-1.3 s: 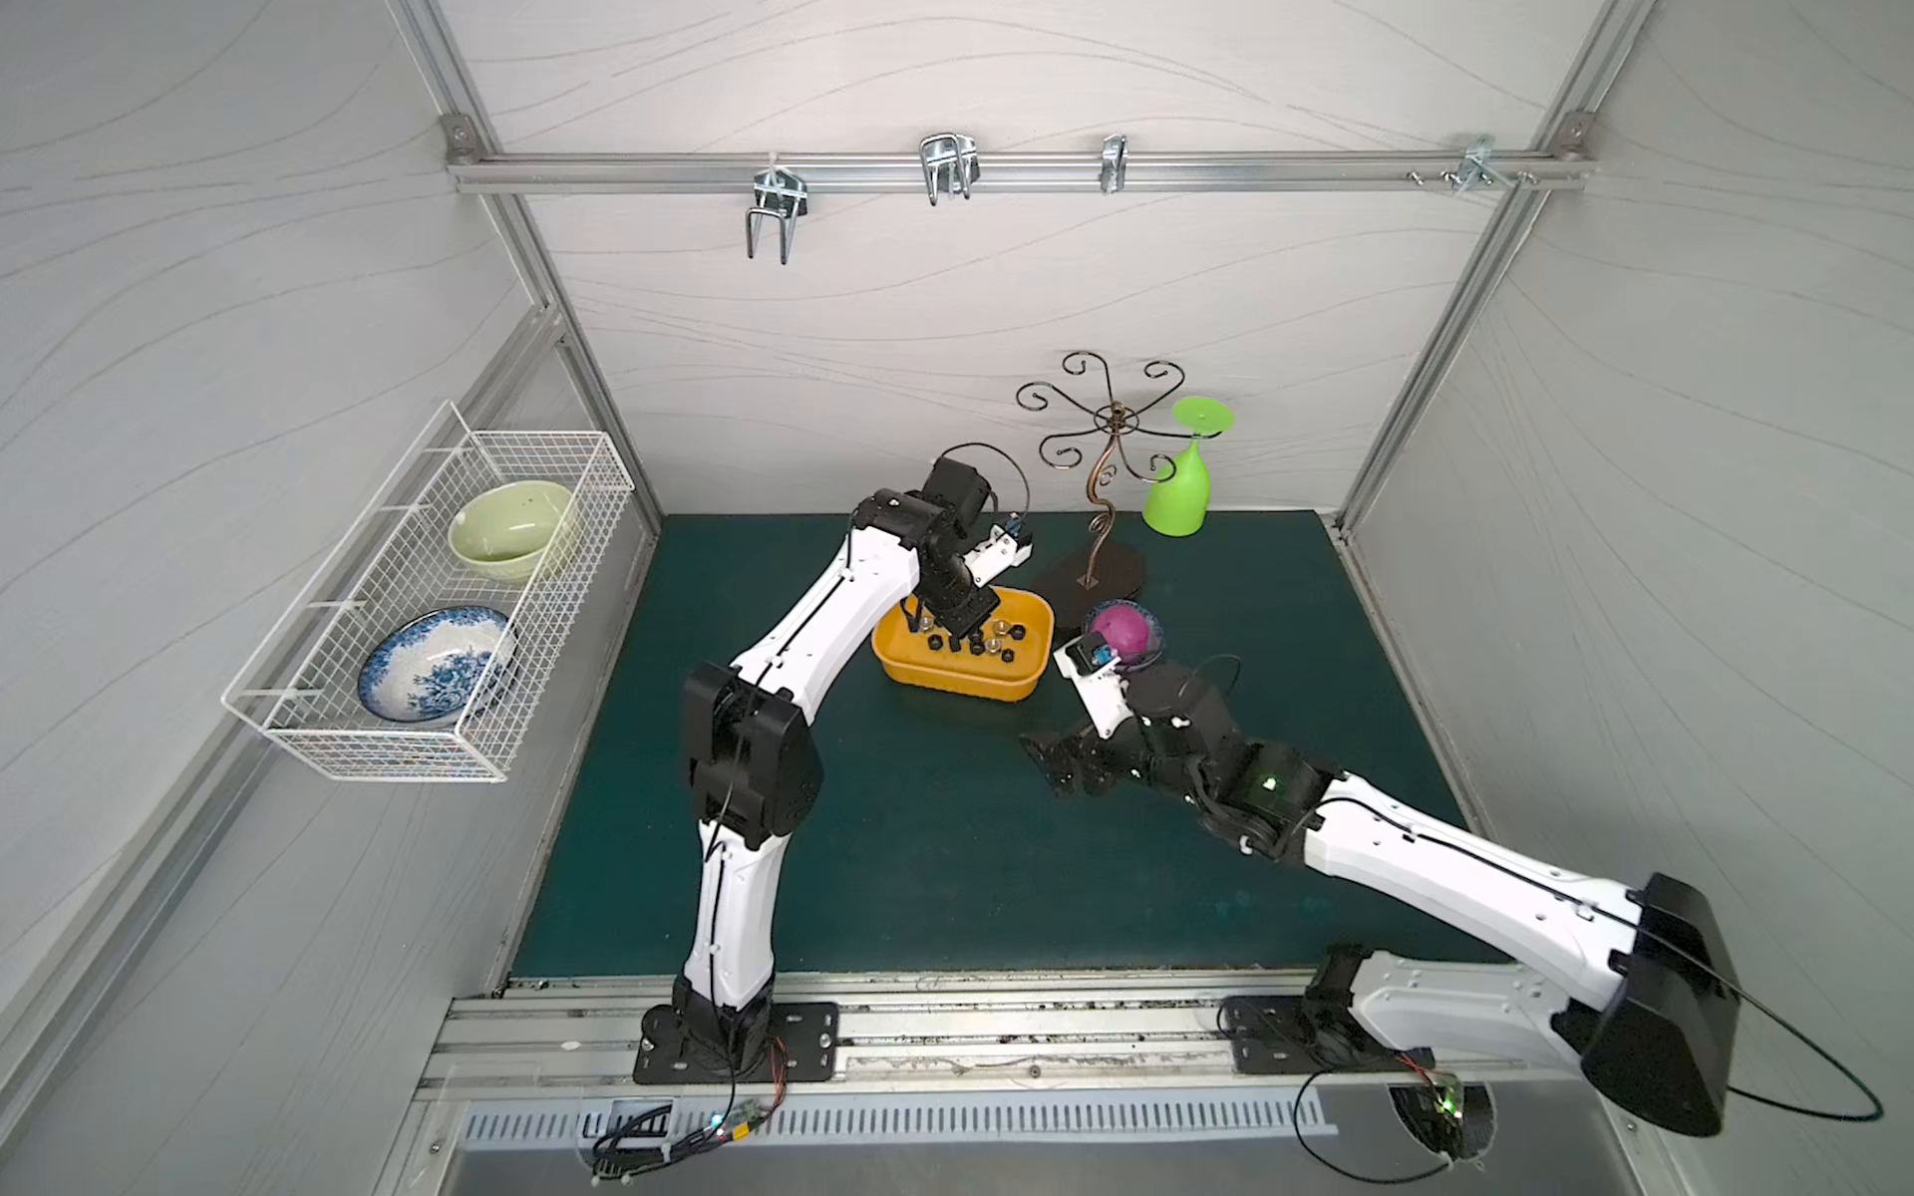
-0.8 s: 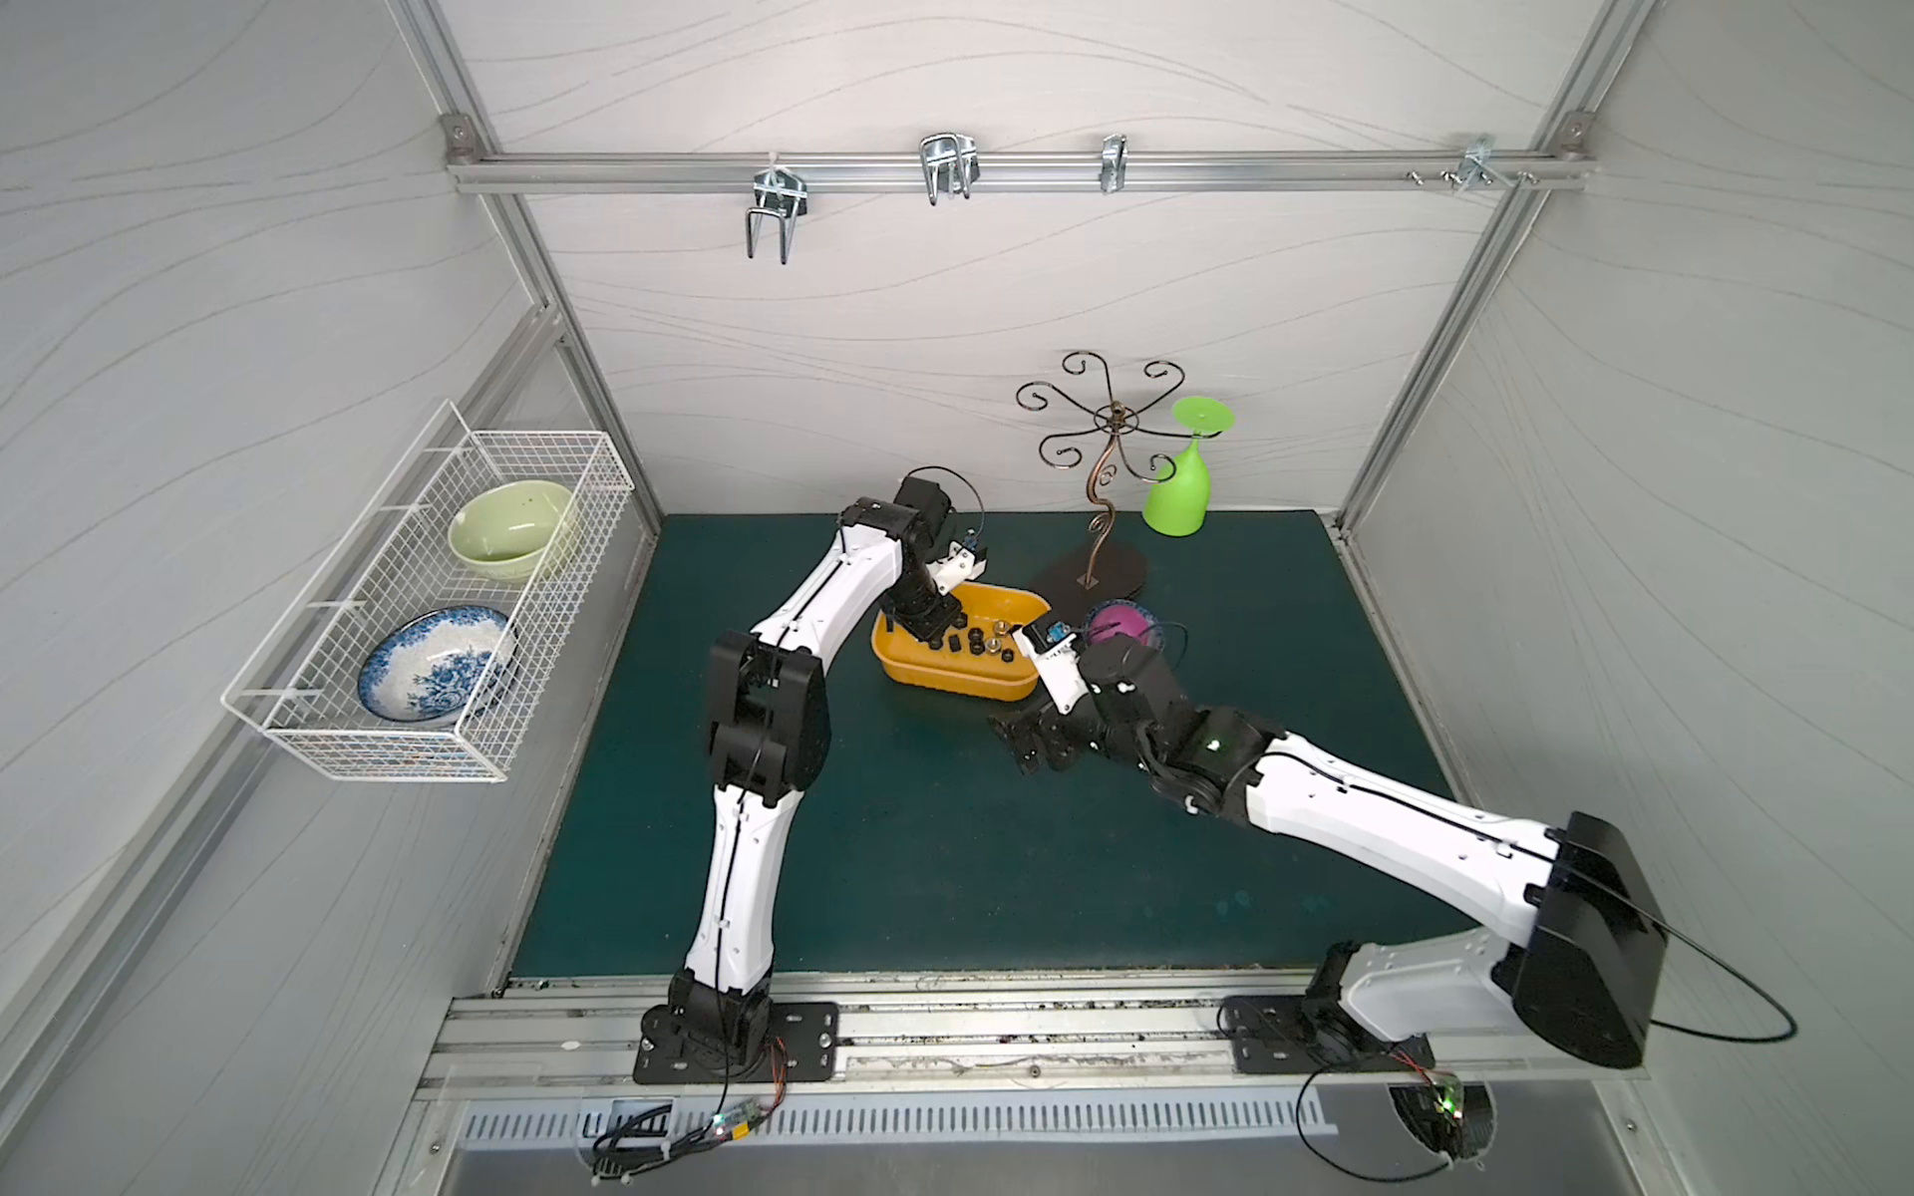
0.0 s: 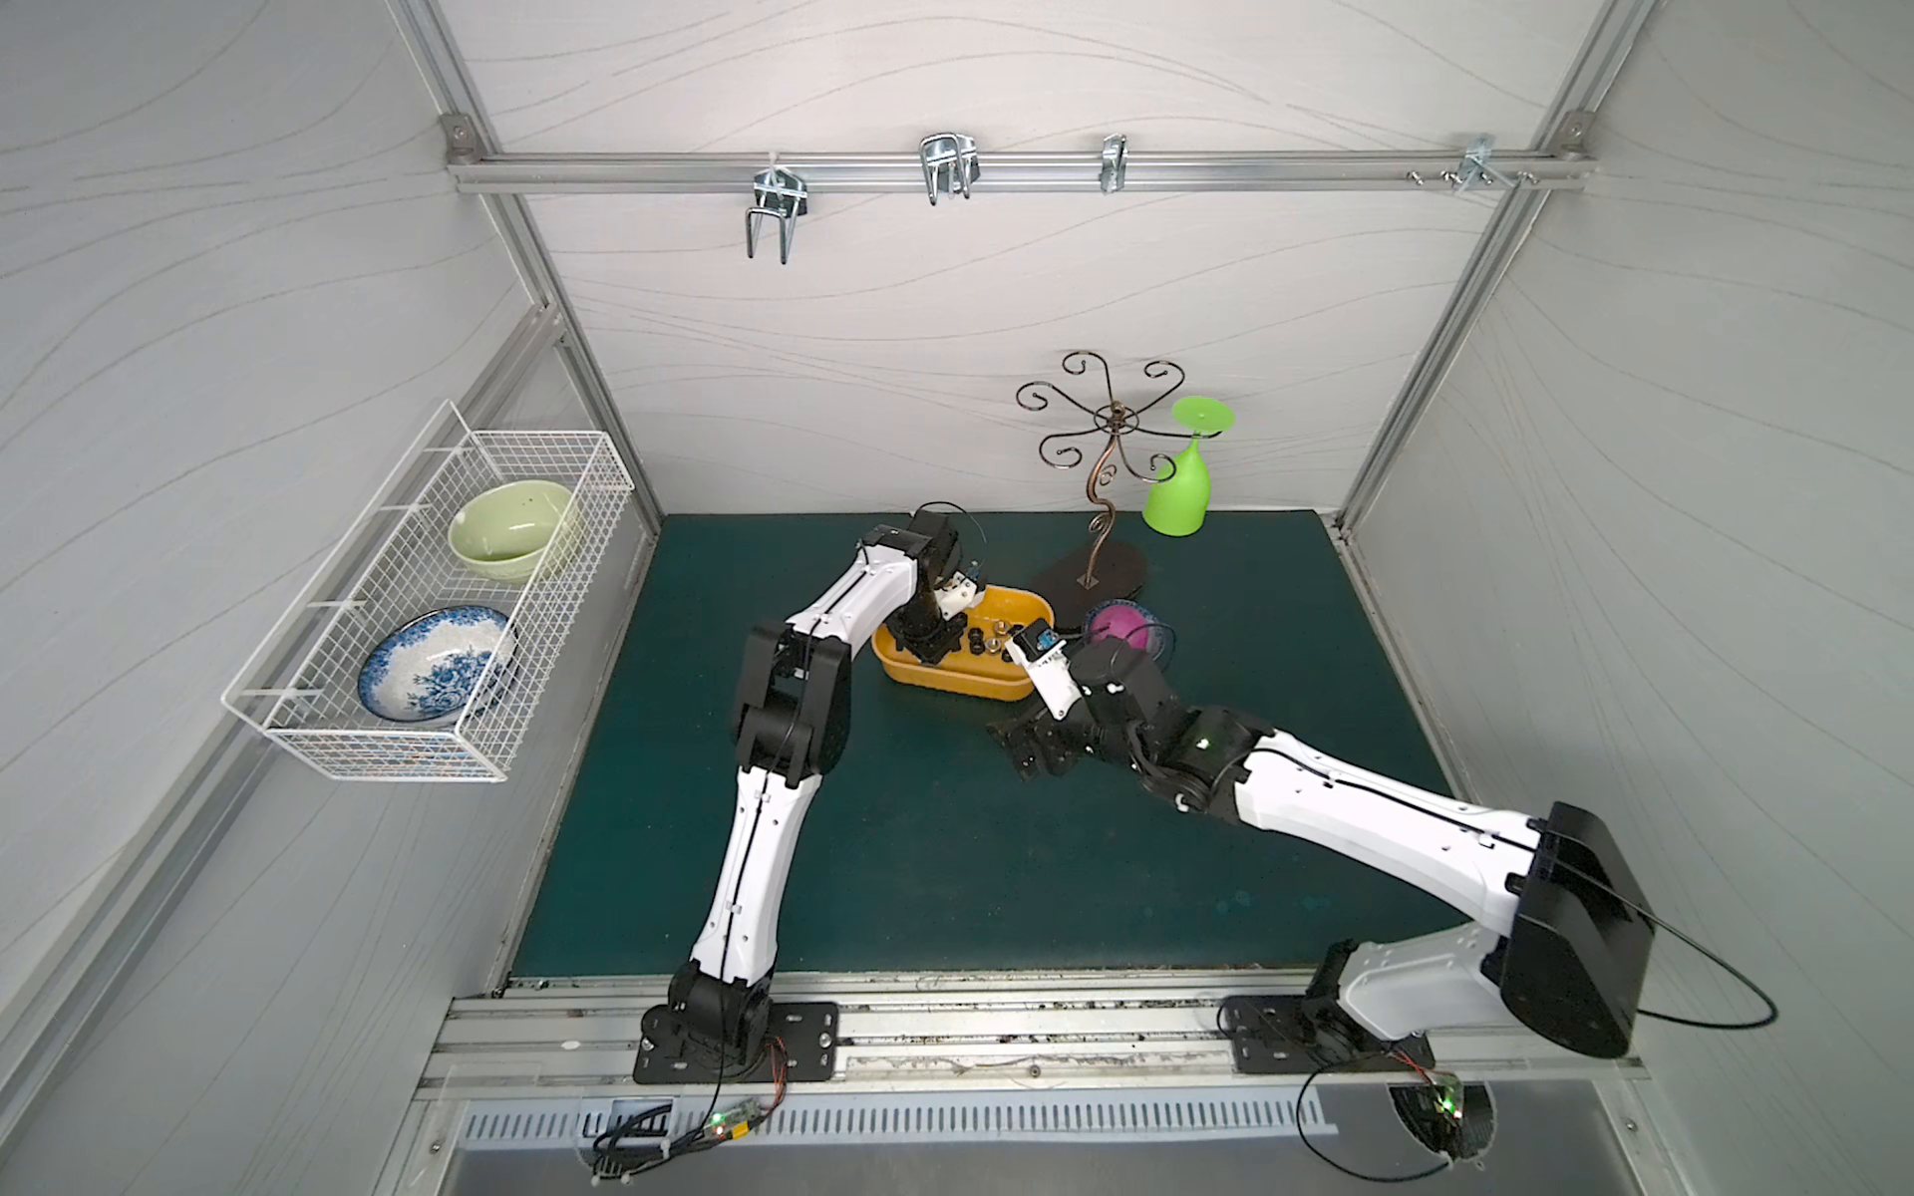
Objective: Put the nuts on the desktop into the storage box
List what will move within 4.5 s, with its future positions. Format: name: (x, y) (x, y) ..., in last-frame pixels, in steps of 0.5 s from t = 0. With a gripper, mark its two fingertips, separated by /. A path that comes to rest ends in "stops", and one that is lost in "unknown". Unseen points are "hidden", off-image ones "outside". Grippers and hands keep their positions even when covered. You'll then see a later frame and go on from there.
left gripper: (927, 664)/(954, 643) (927, 644)/(954, 621) (921, 640)/(946, 613) (896, 674)/(915, 637) (845, 742)/(856, 697) (835, 767)/(839, 725) (833, 757)/(836, 715) (831, 744)/(833, 703) stops
right gripper: (1017, 768)/(996, 733) (1020, 768)/(1001, 733) (1026, 756)/(1011, 716) (1042, 727)/(1035, 677) (1101, 748)/(1090, 704) (1199, 756)/(1192, 711) (1207, 731)/(1203, 690) stops

